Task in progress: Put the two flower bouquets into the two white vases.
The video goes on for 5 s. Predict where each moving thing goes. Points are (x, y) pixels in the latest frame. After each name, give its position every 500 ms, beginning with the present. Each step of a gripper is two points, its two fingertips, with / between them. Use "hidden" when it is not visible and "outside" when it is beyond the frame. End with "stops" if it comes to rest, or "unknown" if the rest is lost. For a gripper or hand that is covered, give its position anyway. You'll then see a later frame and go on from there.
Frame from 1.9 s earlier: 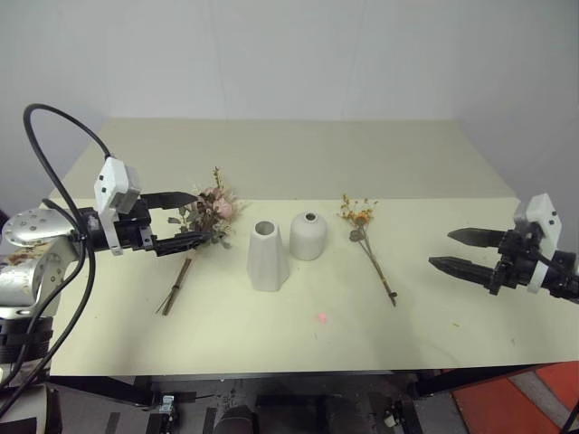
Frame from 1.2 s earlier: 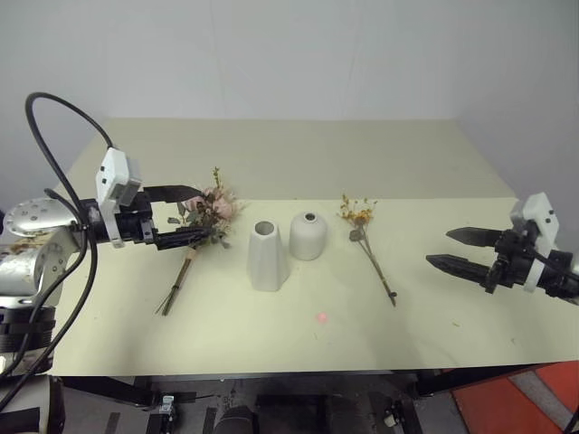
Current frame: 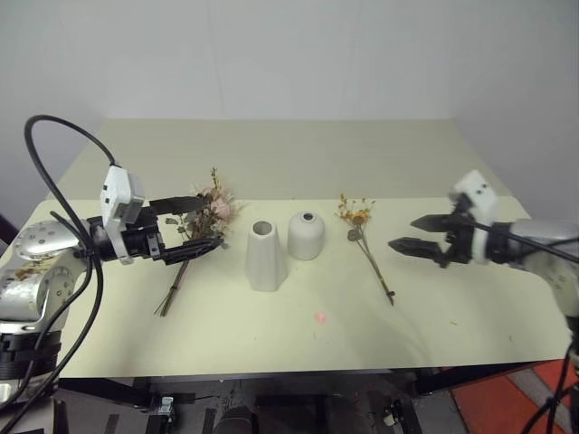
yellow dried flower bouquet: (365, 241) (365, 241) (367, 235) (374, 209) (362, 112) (328, 99) (315, 123) (314, 146) (314, 171) (315, 175) (320, 177)
left gripper: (209, 202)/(223, 241) (212, 199)/(226, 241) (213, 198)/(226, 240) (213, 199)/(225, 241) (210, 191)/(223, 233) (211, 190)/(223, 232) (210, 189)/(223, 232) (211, 188)/(224, 231) (207, 202)/(218, 237) (196, 237)/(203, 253) (190, 252)/(194, 258)
right gripper: (410, 223)/(388, 243) (385, 251)/(369, 265) (369, 254)/(363, 261) (378, 230)/(375, 234) (347, 158)/(343, 160) (312, 150)/(308, 153) (302, 165)/(297, 167) (301, 178)/(296, 180) (323, 192)/(308, 202) (354, 204)/(342, 230) (367, 208)/(358, 241)

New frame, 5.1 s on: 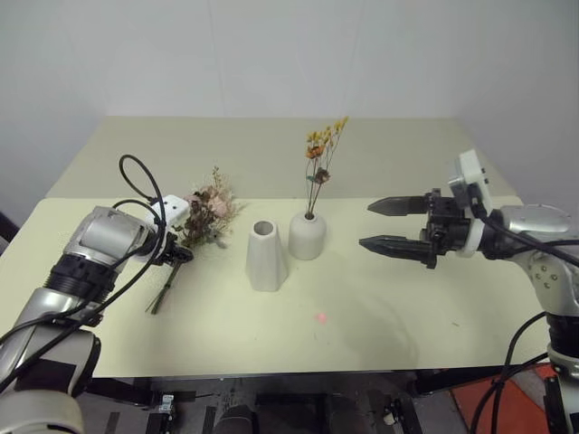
pink rose bouquet: (197, 231) (187, 156) (206, 45) (255, 61) (267, 83) (271, 97) (276, 110) (274, 122) (282, 137) stops
left gripper: (189, 252)/(193, 258) (185, 195)/(187, 199) (228, 89)/(234, 92) (270, 115)/(274, 118) (276, 141)/(281, 145) (278, 153)/(283, 157) (278, 169)/(284, 174) (266, 181)/(285, 201) (255, 192)/(271, 215) (225, 206)/(237, 235) (199, 213)/(209, 248)
right gripper: (367, 208)/(358, 241) (375, 207)/(366, 240) (383, 213)/(373, 245) (390, 212)/(378, 243) (390, 212)/(377, 243) (391, 212)/(377, 243) (391, 213)/(376, 244) (391, 214)/(376, 245) (391, 212)/(375, 243) (405, 219)/(389, 248) (432, 222)/(416, 252)

